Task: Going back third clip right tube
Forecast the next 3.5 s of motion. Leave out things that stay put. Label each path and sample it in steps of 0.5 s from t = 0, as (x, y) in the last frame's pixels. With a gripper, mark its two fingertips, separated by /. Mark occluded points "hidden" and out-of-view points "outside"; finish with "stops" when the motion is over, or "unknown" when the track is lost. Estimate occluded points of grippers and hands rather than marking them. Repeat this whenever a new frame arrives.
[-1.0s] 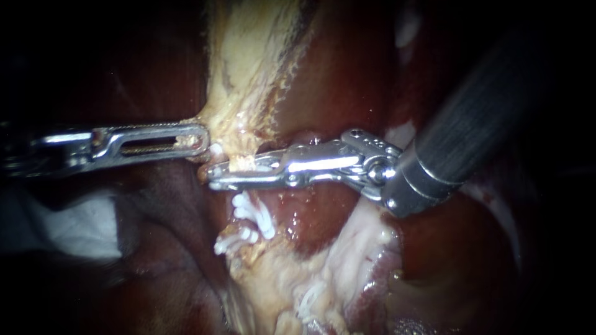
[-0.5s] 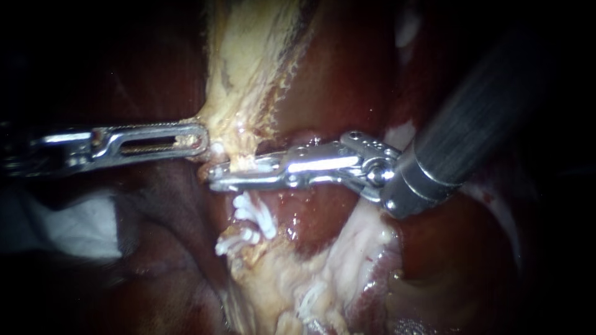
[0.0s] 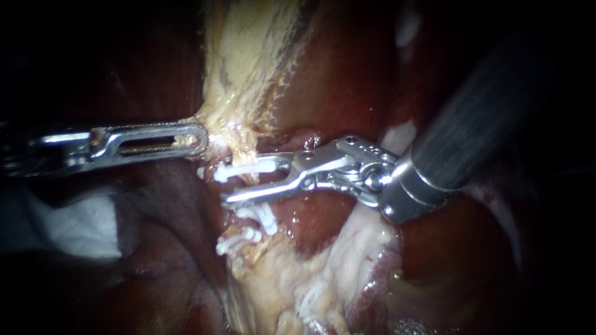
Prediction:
white surgical clip: (244, 169) (248, 169) (246, 168) (245, 167) (246, 167) (262, 166) (290, 167) (292, 167)
yellowish gallbladder: (250, 65) (250, 65) (249, 65) (249, 65) (249, 65) (256, 65) (275, 65) (276, 65)
white surgical clip: (261, 211) (257, 210) (256, 209) (256, 207) (257, 206) (270, 206) (287, 207) (289, 207)
white surgical clip: (257, 220) (257, 222) (257, 221) (257, 220) (258, 220) (269, 219) (285, 221) (287, 221)
left gripper: (207, 140)/(204, 132) (208, 140)/(205, 132) (206, 140)/(203, 132) (205, 140)/(203, 132) (207, 140)/(204, 131) (225, 142)/(222, 134) (262, 141)/(258, 133) (266, 141)/(262, 132)
right gripper: (223, 162)/(223, 201) (234, 155)/(232, 198) (279, 161)/(282, 208) (322, 161)/(328, 214) (362, 154)/(370, 215) (367, 158)/(377, 222) (366, 161)/(376, 224) (366, 163)/(376, 227)

